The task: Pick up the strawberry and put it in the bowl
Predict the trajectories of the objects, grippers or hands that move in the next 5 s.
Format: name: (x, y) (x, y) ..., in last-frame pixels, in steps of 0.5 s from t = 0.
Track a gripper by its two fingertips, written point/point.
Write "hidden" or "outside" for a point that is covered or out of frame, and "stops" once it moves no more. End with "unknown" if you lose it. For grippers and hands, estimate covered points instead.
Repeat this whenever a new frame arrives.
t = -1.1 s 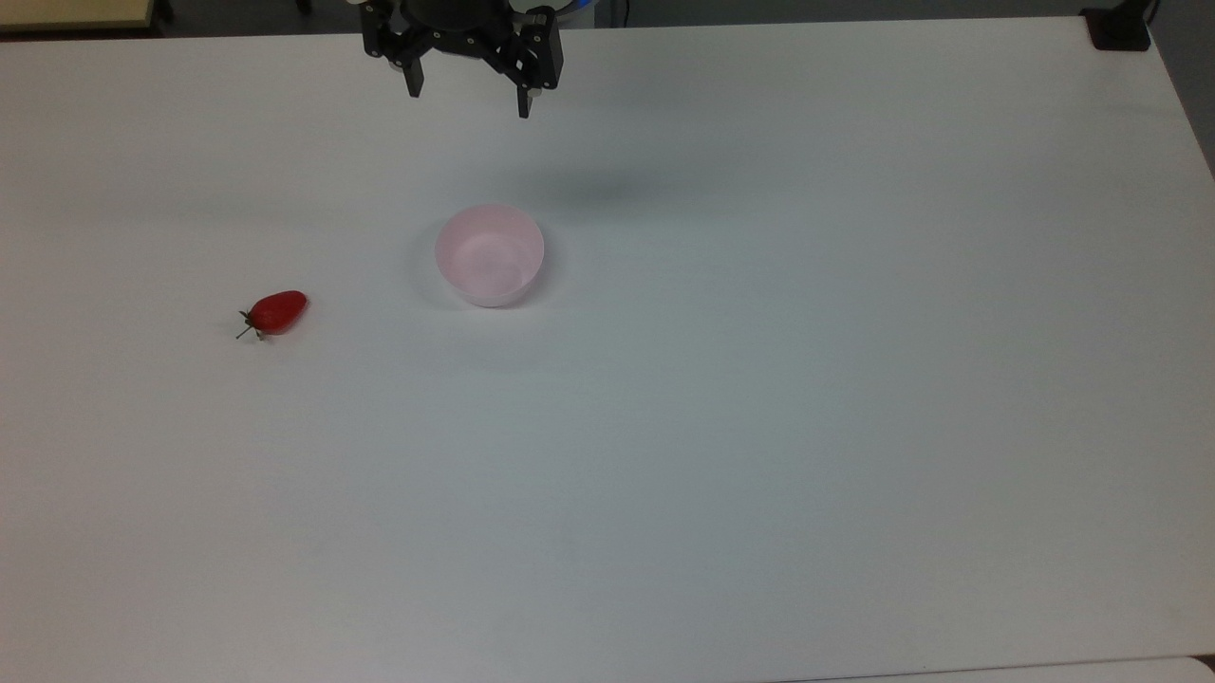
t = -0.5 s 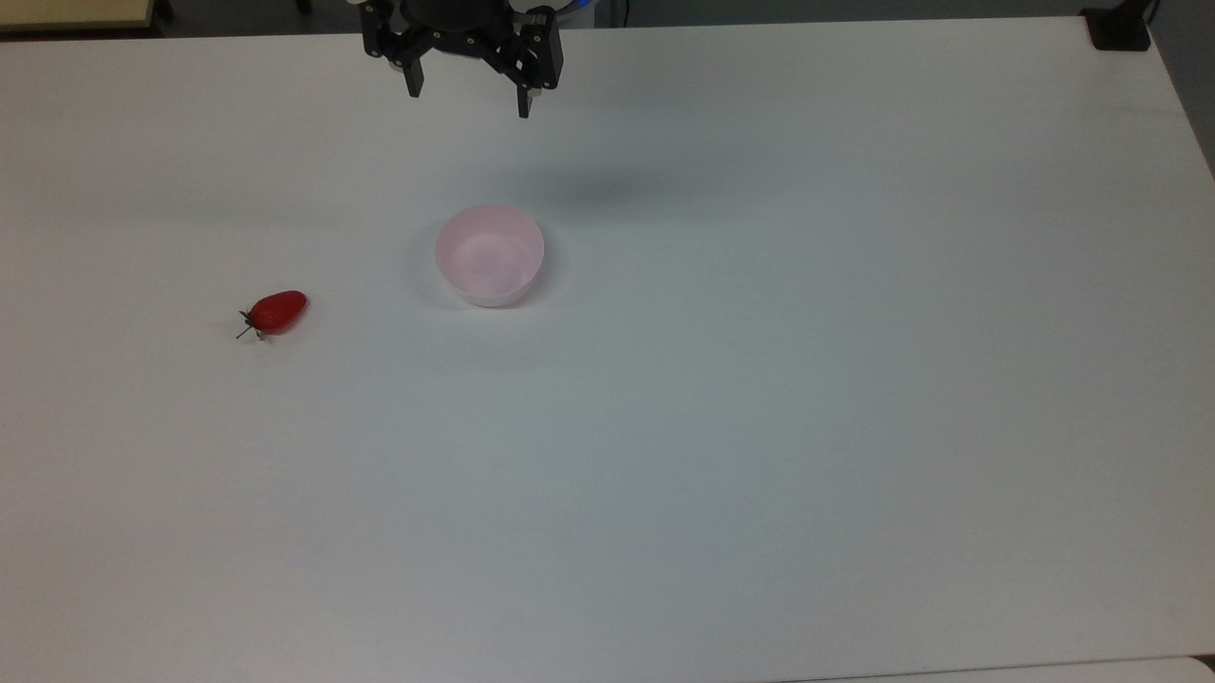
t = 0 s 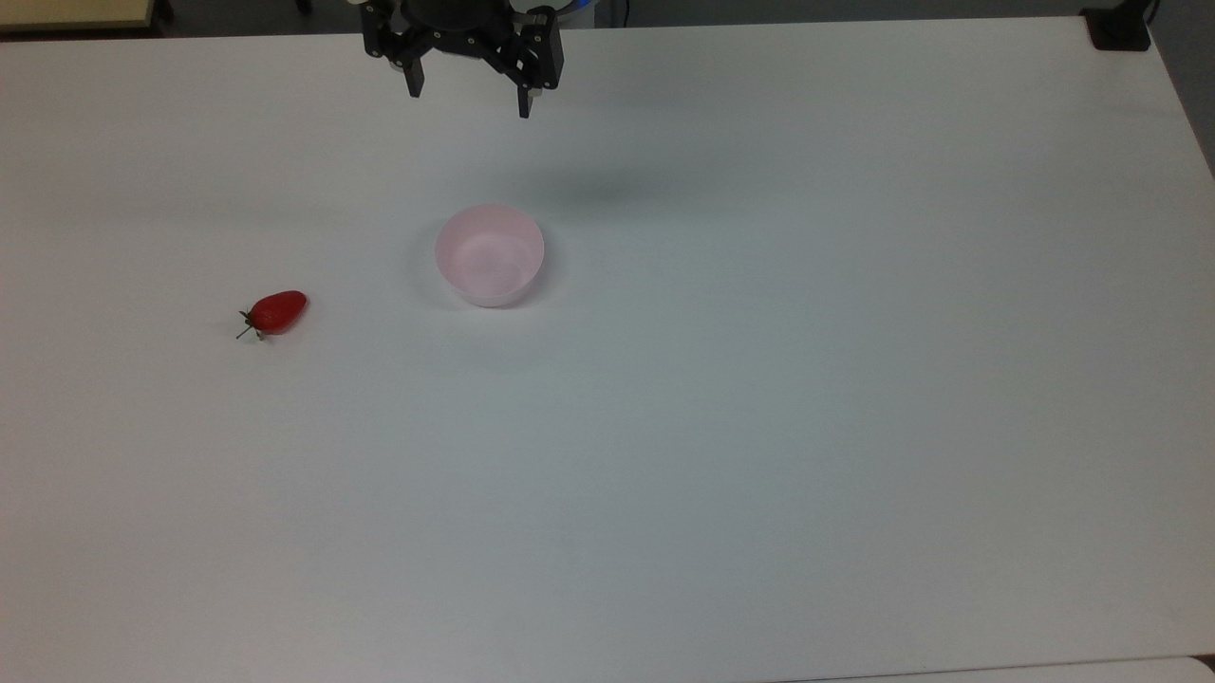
gripper: (422, 89)/(520, 106) (422, 89)/(520, 106) (415, 88)/(514, 106) (388, 91)/(485, 111) (355, 128)/(449, 151) (330, 177)/(419, 204) (302, 230)/(381, 263) (269, 254)/(336, 295) (245, 276)/(301, 317) (258, 309)/(296, 336) (259, 315)/(293, 331)

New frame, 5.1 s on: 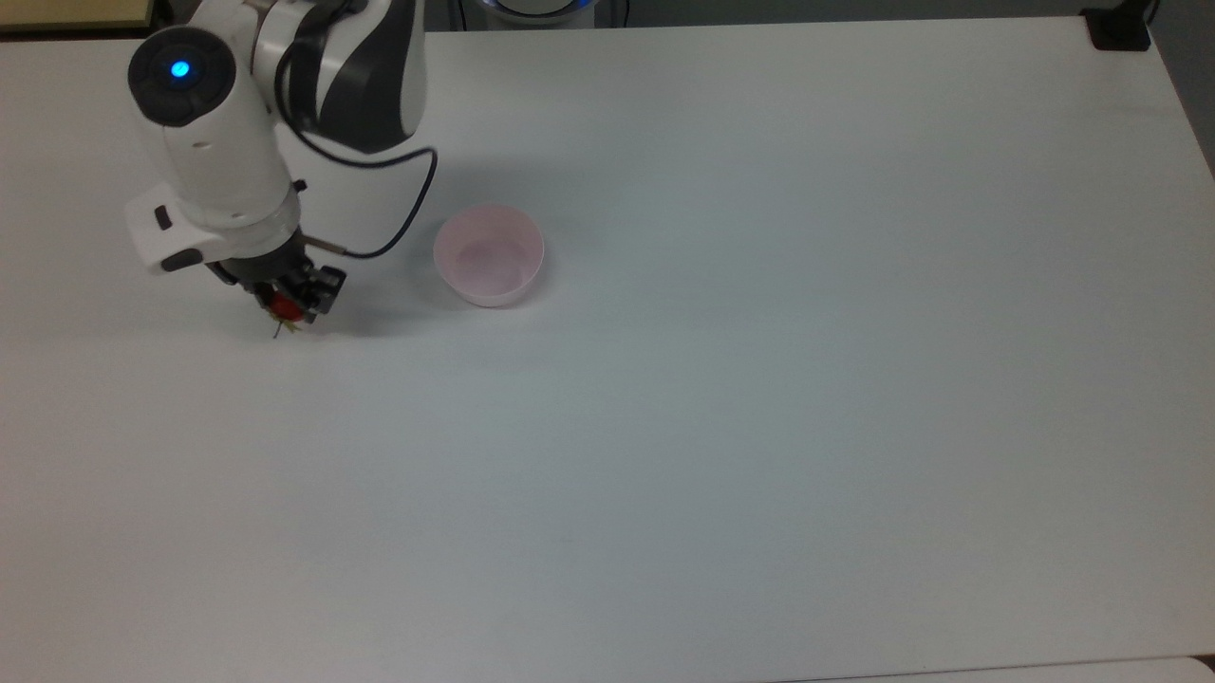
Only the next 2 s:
red strawberry: (291, 302) (427, 258) (491, 255) (505, 267) (505, 266)
gripper: (274, 305)/(311, 318) (404, 256)/(447, 255) (492, 264)/(532, 266) (469, 255)/(543, 265) (439, 158)/(533, 173)

